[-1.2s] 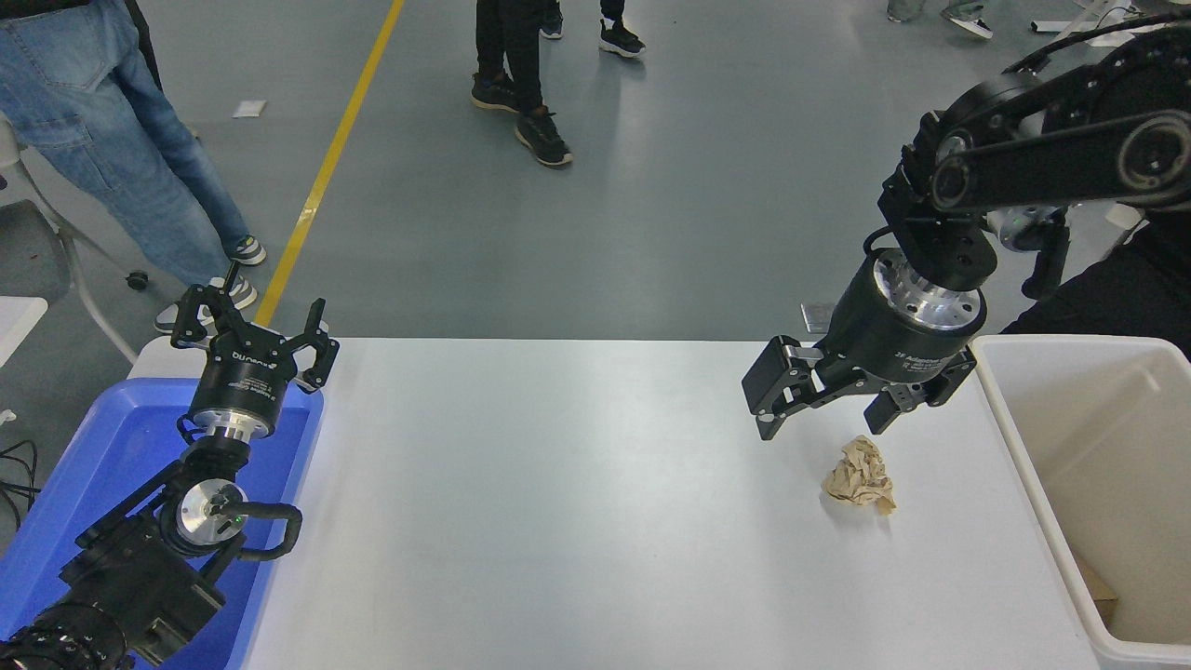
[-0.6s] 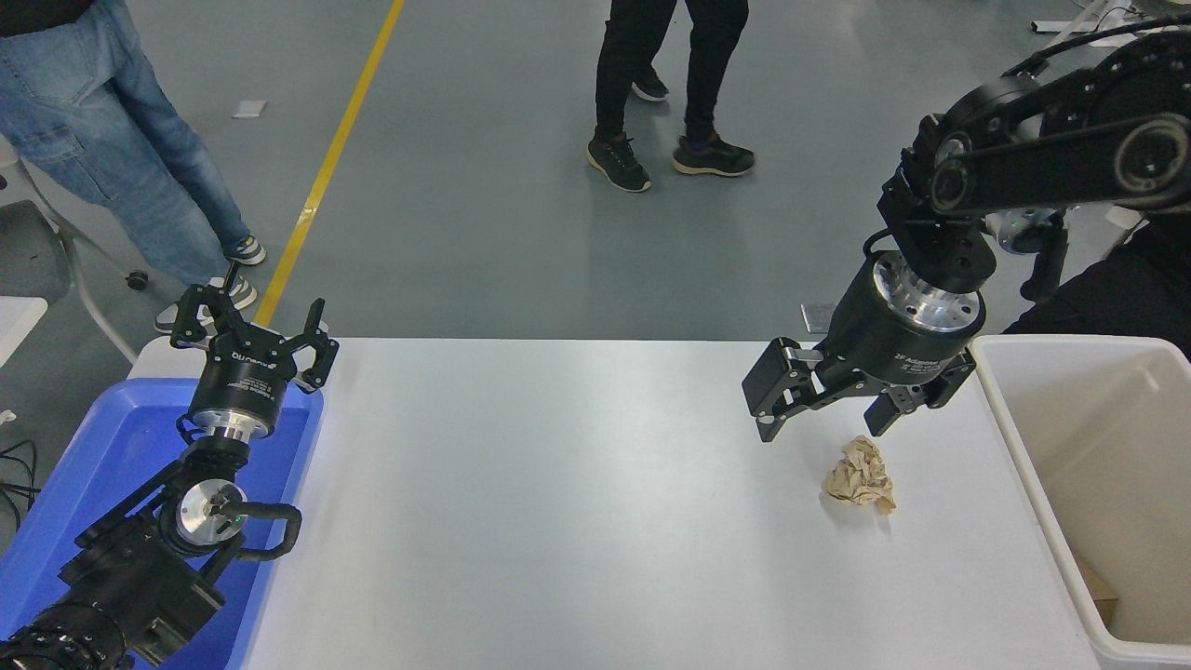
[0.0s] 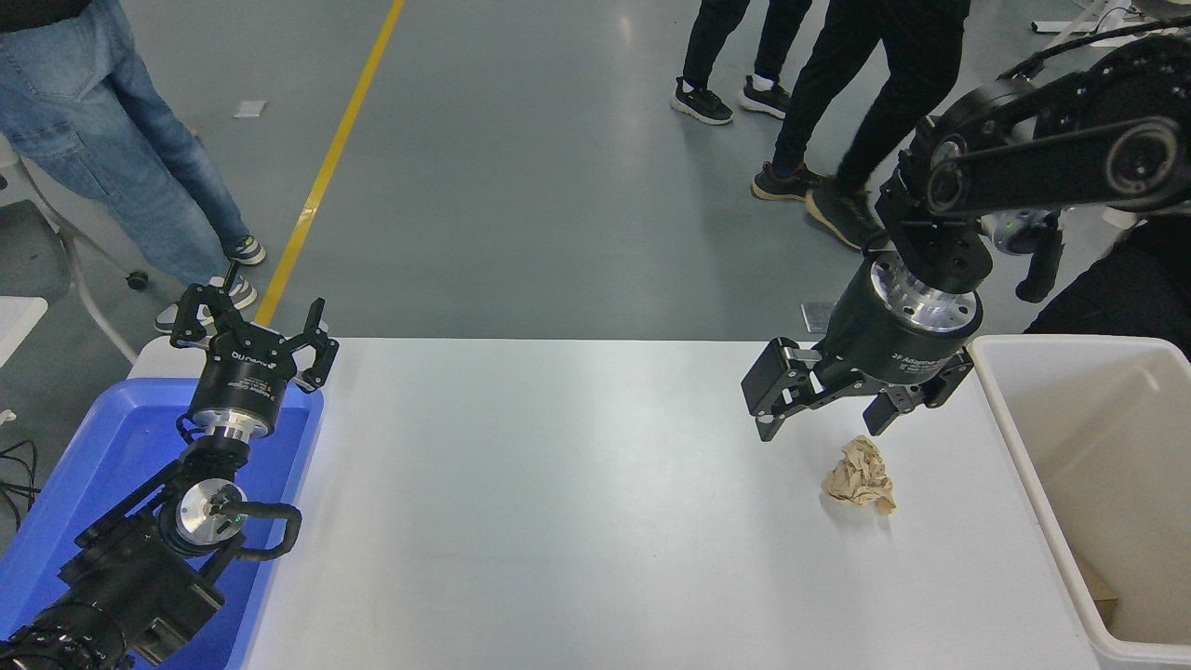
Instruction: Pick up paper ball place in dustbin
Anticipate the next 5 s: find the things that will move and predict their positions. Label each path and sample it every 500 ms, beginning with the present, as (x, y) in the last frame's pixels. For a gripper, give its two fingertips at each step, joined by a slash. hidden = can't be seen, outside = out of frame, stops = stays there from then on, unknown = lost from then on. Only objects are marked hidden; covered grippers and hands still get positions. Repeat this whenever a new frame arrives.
crumpled brown paper ball: (860, 476) (860, 476) (860, 476) (860, 476) (860, 476) (860, 477) (862, 480) (863, 485) (863, 477) (903, 404) (947, 337)
robot's right gripper: (768, 426)/(867, 422) (767, 426)/(865, 421) (775, 405)/(873, 404) (782, 351)/(876, 356) (810, 352)/(892, 358) (843, 398)/(919, 407) (854, 438)/(928, 451) (847, 459)/(889, 470) (858, 466)/(858, 466) (899, 394)/(899, 394) (949, 311)/(949, 311)

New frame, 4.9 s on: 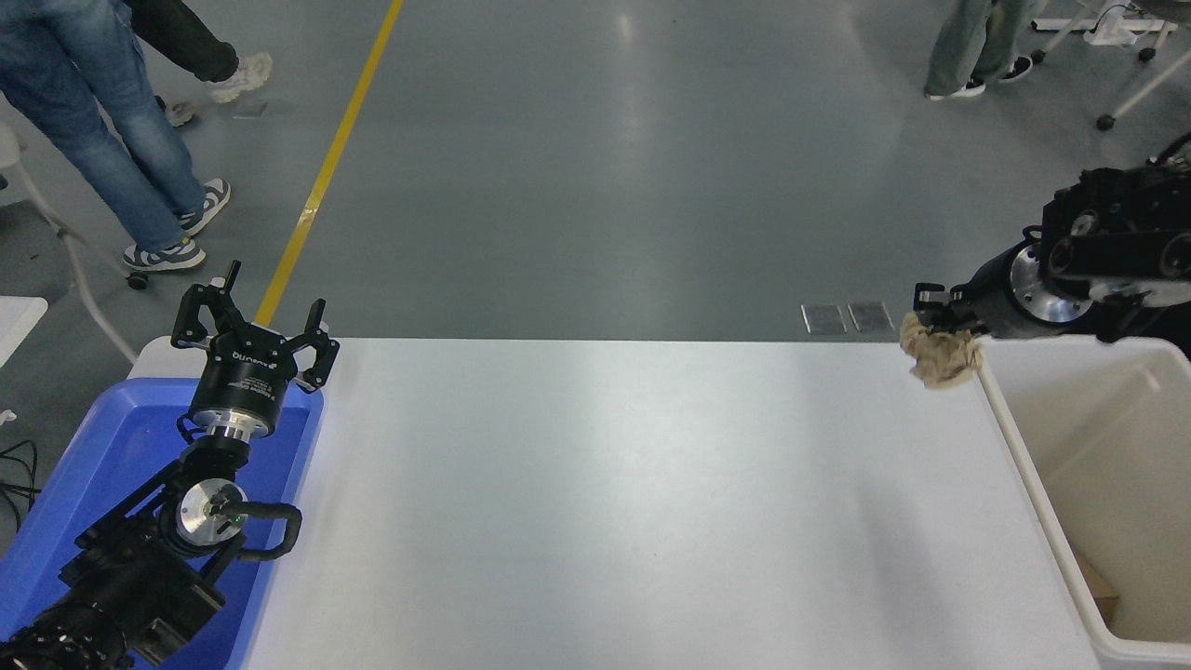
crumpled brown paper ball: (940, 350) (971, 298) (993, 309) (1111, 349) (1163, 414) (1159, 486) (1148, 506) hidden hidden hidden hidden
robot's right gripper: (942, 327)/(942, 327) (969, 273)/(969, 273) (988, 281)/(988, 281) (1094, 306)/(1094, 306) outside outside (1148, 469)/outside (1136, 428)/outside (1061, 303)/(1140, 342) (945, 261)/(1032, 280) (841, 294)/(937, 306)

